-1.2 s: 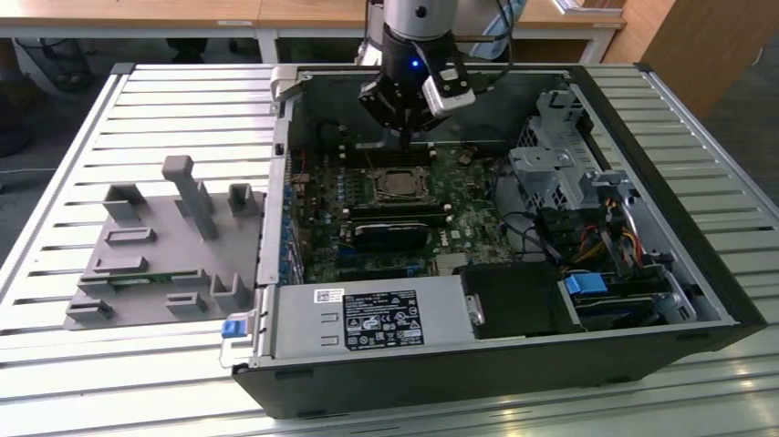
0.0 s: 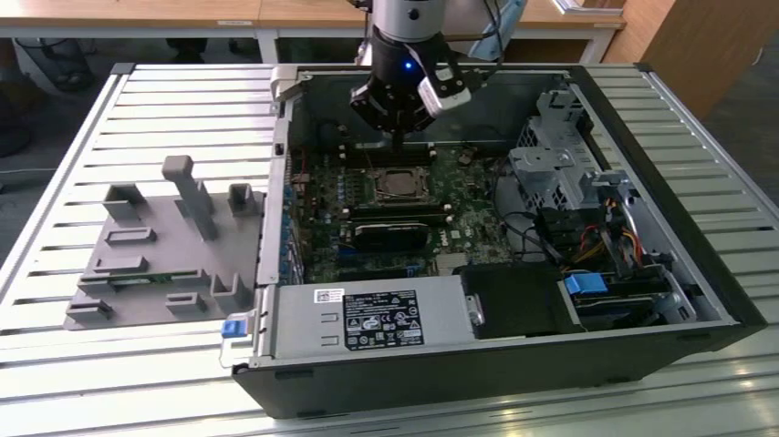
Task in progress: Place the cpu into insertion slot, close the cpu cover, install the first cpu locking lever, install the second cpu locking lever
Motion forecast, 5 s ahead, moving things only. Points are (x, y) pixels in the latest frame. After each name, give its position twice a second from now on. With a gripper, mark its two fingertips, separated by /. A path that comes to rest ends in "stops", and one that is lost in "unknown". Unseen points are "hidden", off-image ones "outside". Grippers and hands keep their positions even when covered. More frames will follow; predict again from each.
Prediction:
gripper: (395, 157)/(395, 157) (392, 159)/(392, 159) (380, 160)/(380, 160) (371, 162)/(370, 162) (364, 163)/(363, 163) (359, 163)/(359, 163) (356, 160)/(356, 160) (355, 157)/(354, 157) (354, 155)/(353, 155) stops

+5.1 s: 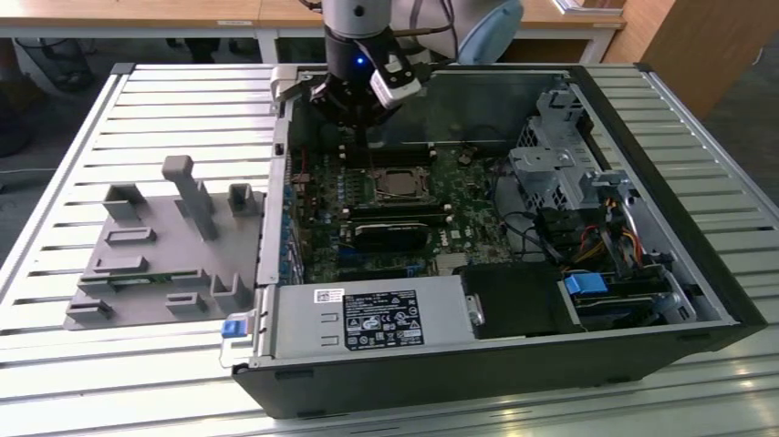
metal cpu locking lever: (370, 157) (379, 156) (384, 157) (388, 158) (389, 158) (390, 158) (390, 159) (391, 159) (393, 161) stops
gripper: (361, 152)/(360, 152) (373, 151)/(373, 151) (384, 151)/(384, 151) (384, 148)/(383, 148) (384, 150)/(384, 150) (386, 152)/(385, 152) (389, 153)/(389, 153) (393, 154)/(393, 154) (396, 155)/(396, 156) (399, 158)/(398, 158) (402, 161)/(401, 161)

